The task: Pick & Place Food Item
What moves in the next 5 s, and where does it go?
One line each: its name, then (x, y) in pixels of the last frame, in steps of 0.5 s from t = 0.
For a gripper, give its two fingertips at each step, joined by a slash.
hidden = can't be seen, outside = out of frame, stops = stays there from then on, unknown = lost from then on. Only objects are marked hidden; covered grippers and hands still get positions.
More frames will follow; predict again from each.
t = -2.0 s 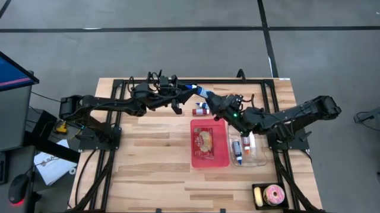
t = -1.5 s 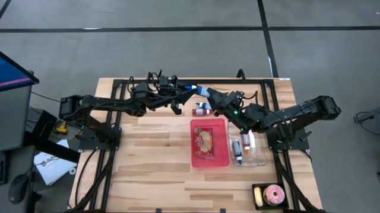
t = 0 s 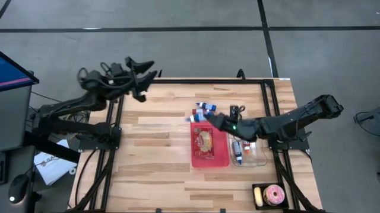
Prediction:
blue bottle with white label: (198, 118) (218, 139) (238, 135) stops
dark red bottle: (201, 112) (201, 112) (201, 112) (201, 112) (201, 112) (201, 112) (201, 112) (201, 112) (201, 112) (200, 107) (199, 103)
robot's left gripper: (156, 63)/(159, 71) (150, 76)/(152, 84) (158, 81)/(159, 90) (162, 83)/(164, 91) (167, 91)/(169, 98) (180, 107)/(181, 114) (189, 106)/(189, 113) (195, 109)/(195, 116) (196, 110)/(196, 116) (195, 108)/(195, 112) (194, 102)/(195, 106)
robot's right gripper: (203, 114)/(205, 115) (221, 135)/(225, 137) (250, 129)/(256, 130) (246, 133)/(253, 133) (235, 135)/(244, 135) (223, 116)/(232, 114) (223, 111)/(232, 109) (224, 110)/(232, 109) (224, 111)/(232, 110) (223, 112)/(231, 111) (213, 99)/(218, 103)

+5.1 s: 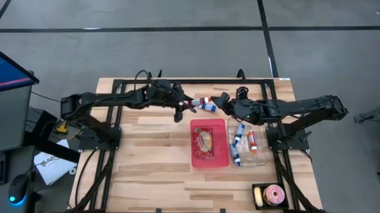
dark red bottle: (199, 102) (197, 106) (199, 107) (199, 109) (199, 109) (199, 109) (199, 109) (199, 110) (199, 108) (222, 126) hidden
robot's left gripper: (194, 102)/(195, 106) (194, 106)/(195, 111) (196, 107)/(197, 111) (196, 109)/(197, 114) (196, 108)/(197, 113) (196, 109)/(197, 114) (197, 111)/(197, 116) (197, 111)/(198, 116) (193, 109)/(194, 116) (166, 94)/(168, 102) (159, 98)/(161, 105)
robot's right gripper: (211, 98)/(216, 102) (202, 103)/(207, 107) (202, 106)/(207, 109) (203, 105)/(208, 108) (204, 106)/(207, 108) (203, 105)/(207, 108) (203, 105)/(207, 107) (203, 104)/(207, 107) (204, 104)/(206, 105) (217, 119)/(221, 120) (244, 145)/(249, 145)

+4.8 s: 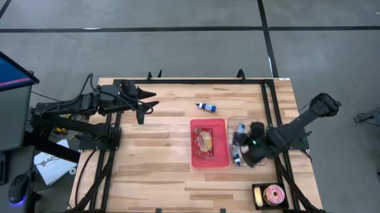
dark red bottle: (239, 141) hidden hidden hidden hidden hidden (252, 159) stops
robot's left gripper: (157, 94)/(159, 101) (164, 102)/(166, 108) (172, 106)/(174, 113) (183, 105)/(185, 110) (192, 101)/(192, 107) (197, 102)/(196, 108) (200, 101)/(199, 107) (198, 102)/(197, 108) (173, 99)/(173, 106) (168, 100)/(169, 107) (168, 103)/(169, 110)
robot's right gripper: (238, 138)/(242, 138) (252, 145)/(257, 145) (248, 147)/(255, 147) (245, 147)/(255, 147) (242, 141)/(251, 142) (241, 137)/(250, 139) (239, 137)/(248, 138) (228, 123)/(236, 123) (220, 103)/(226, 99) (207, 106)/(211, 100) (205, 111)/(209, 105)

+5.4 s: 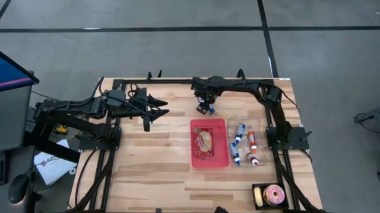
blue bottle with white label: (207, 106) (208, 106) (216, 112) (230, 122) (246, 141) (244, 147) stops
robot's left gripper: (168, 103)/(170, 110) (168, 104)/(170, 110) (168, 105)/(169, 112) (168, 107)/(169, 114) (169, 110)/(169, 117) (151, 110)/(151, 118) (140, 110)/(139, 115) (150, 126)/(150, 129) (151, 128)/(151, 131) stops
robot's right gripper: (204, 107)/(208, 101) (206, 110)/(210, 105) (207, 107)/(209, 105) (222, 107)/(226, 105) (242, 141)/(247, 140) (240, 145)/(249, 144) (239, 142)/(246, 143) (230, 149)/(236, 150) (219, 155)/(225, 155) (191, 142)/(194, 136) (218, 141)/(216, 131)

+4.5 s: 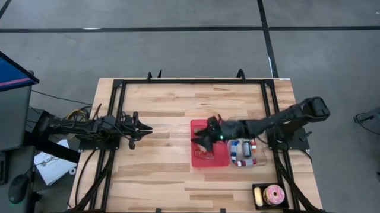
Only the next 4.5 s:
robot's right gripper: (191, 142)/(194, 136) (218, 141)/(216, 131) (233, 142)/(230, 132) (238, 137)/(235, 127) stops

